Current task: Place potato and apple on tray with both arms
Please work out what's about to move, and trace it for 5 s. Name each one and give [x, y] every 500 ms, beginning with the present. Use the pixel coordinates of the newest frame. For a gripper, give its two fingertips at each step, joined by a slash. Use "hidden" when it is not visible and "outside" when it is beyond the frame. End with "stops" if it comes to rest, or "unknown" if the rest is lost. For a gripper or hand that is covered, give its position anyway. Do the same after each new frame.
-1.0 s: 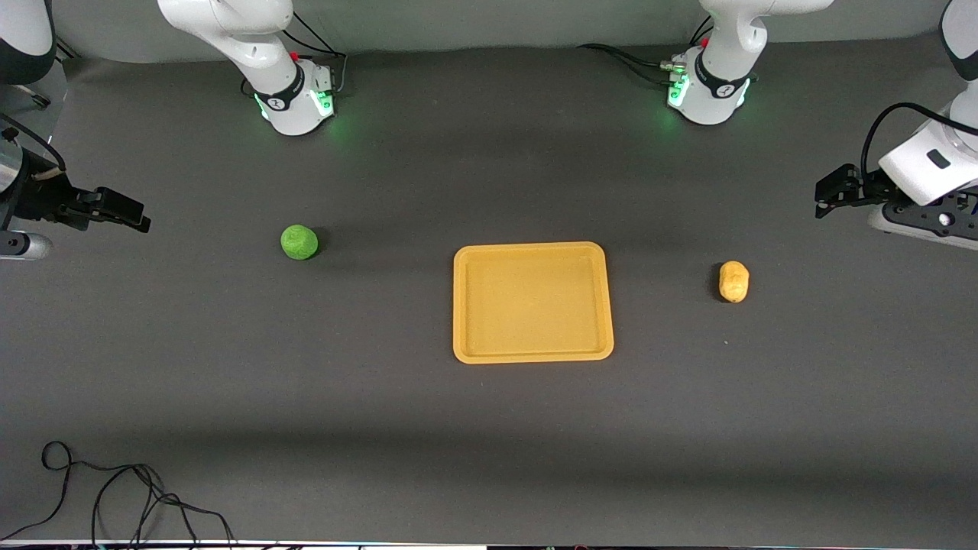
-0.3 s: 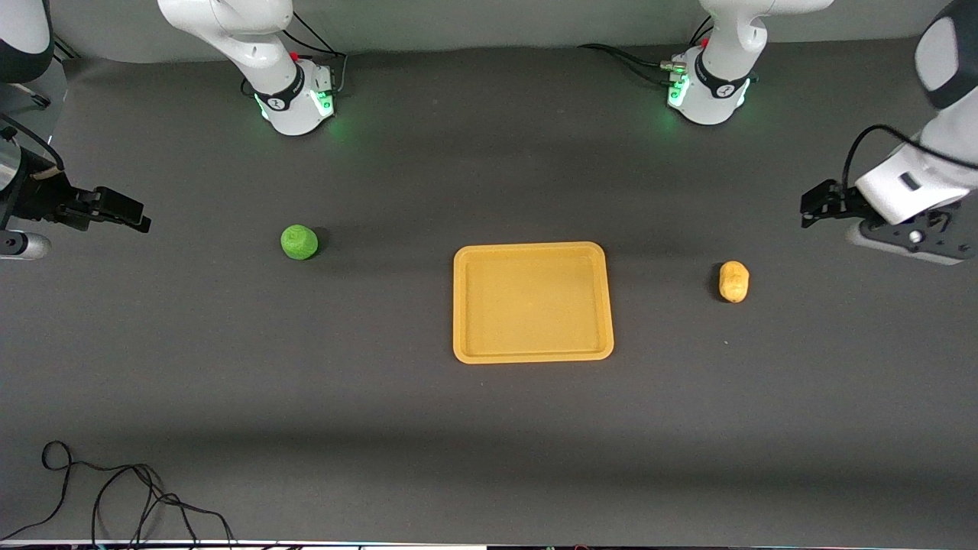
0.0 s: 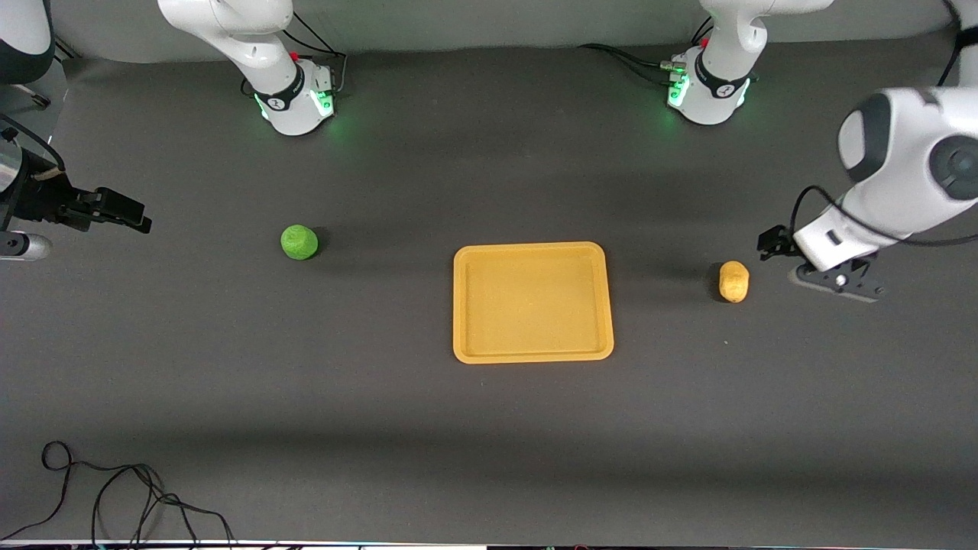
green apple: [300, 241] [300, 241] [300, 241] [300, 241] [300, 241] [300, 241] [299, 241] [286, 244] [332, 252] [388, 261] [446, 269]
yellow potato: [733, 281] [733, 281] [700, 284] [653, 289] hidden hidden [584, 301] stops
robot's left gripper: [767, 255]/[817, 267] [723, 278]/[761, 288] [719, 278]/[745, 285] [609, 298]/[637, 298] [578, 302]/[605, 301] [567, 299]/[605, 299] [599, 310]/[645, 307] [729, 305]/[787, 306] [808, 260]/[870, 266] [799, 245]/[860, 255] [846, 233]/[914, 245]
robot's right gripper: [92, 225]/[147, 227] [132, 212]/[187, 210] [173, 166]/[225, 162] [206, 203]/[253, 199] [254, 235]/[294, 230] [275, 250]/[313, 245] [281, 247]/[317, 243] [279, 248]/[305, 245] [213, 234]/[247, 230] [261, 271]/[300, 265] [437, 268]/[475, 268]

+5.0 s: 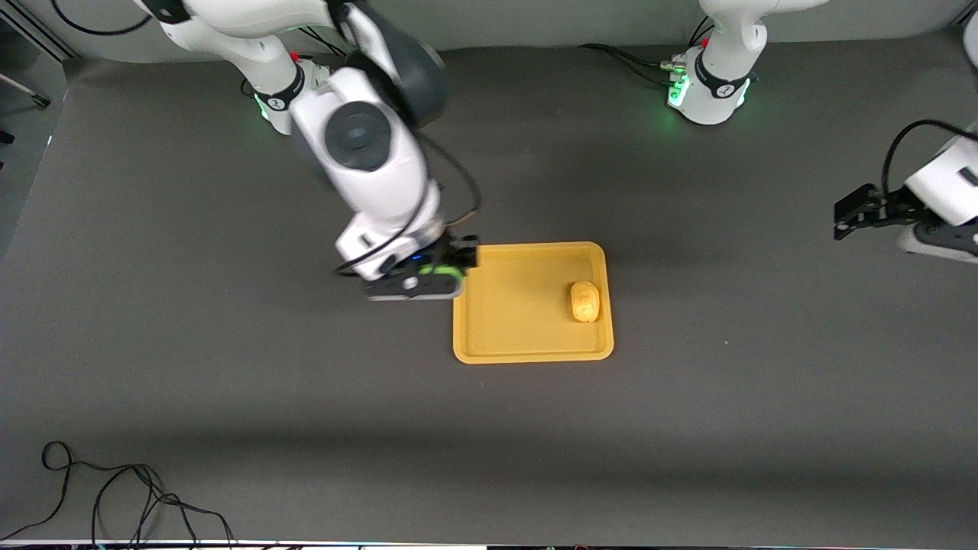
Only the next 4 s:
green apple: [440, 269] [519, 269] [530, 291] [527, 301] stops
robot's left gripper: [841, 234]/[908, 246] [847, 227]/[915, 240] [857, 230]/[926, 242] [857, 231]/[924, 242] [871, 231]/[939, 240] [871, 232]/[939, 241] [864, 234]/[932, 244] stops
robot's right gripper: [426, 272]/[464, 271] [499, 275]/[532, 274] [512, 295]/[541, 293] [504, 307]/[540, 306] [496, 293]/[542, 293] [404, 247]/[460, 251] [231, 235]/[291, 235] [111, 234]/[169, 235] [84, 233]/[141, 238]

